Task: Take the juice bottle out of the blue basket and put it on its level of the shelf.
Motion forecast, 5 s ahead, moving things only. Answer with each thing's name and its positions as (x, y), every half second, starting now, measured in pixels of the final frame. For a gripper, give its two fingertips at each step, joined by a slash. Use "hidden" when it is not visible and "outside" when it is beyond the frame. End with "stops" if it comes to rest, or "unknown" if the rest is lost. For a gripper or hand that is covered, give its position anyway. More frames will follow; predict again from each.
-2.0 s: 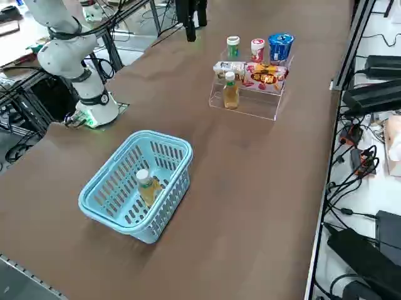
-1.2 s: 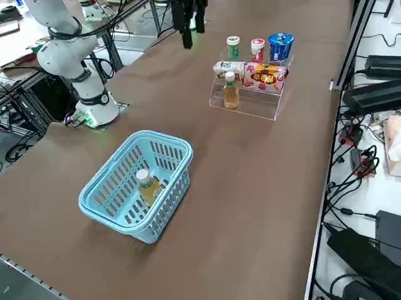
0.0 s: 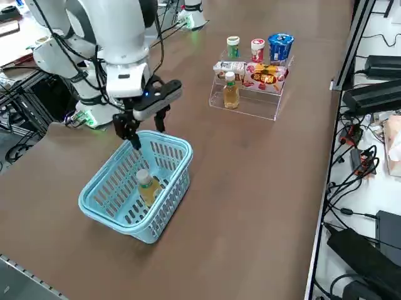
gripper: (137, 146)/(161, 130) (127, 170)/(153, 153) (129, 174)/(153, 158) (131, 179)/(155, 163) (129, 182)/(153, 166) (129, 184)/(153, 168) (130, 186)/(153, 170) (132, 186)/(152, 173) (134, 186)/(150, 175) (137, 185)/(150, 176) (137, 185)/(150, 175)

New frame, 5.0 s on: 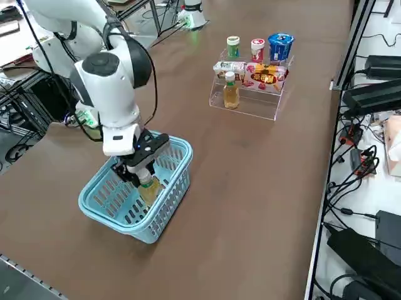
juice bottle with white cap: (148, 188) (140, 154) (149, 116) (176, 90) (206, 80) (231, 84) (243, 88) (251, 89) (258, 91) stops
gripper: (137, 185)/(150, 175) (124, 158)/(137, 146) (133, 107)/(144, 95) (167, 79)/(169, 68) (201, 69)/(198, 60) (234, 73)/(226, 66) (253, 76)/(243, 71) (261, 78)/(251, 74) (264, 82)/(253, 78) (264, 84)/(253, 80) (263, 85)/(252, 81)

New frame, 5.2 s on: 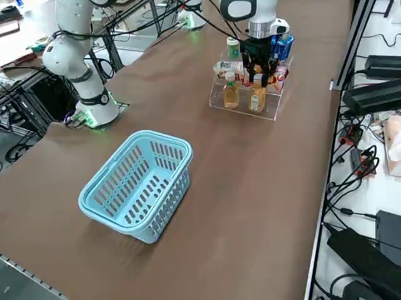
gripper: (263, 86)/(253, 83) (264, 87)/(254, 84) (267, 87)/(252, 82) (270, 84)/(252, 78) (269, 60)/(249, 53) (257, 45)/(244, 35) (239, 41)/(240, 27) (214, 50)/(223, 34) (201, 46)/(213, 31) (190, 41)/(203, 26) (181, 38)/(197, 24)

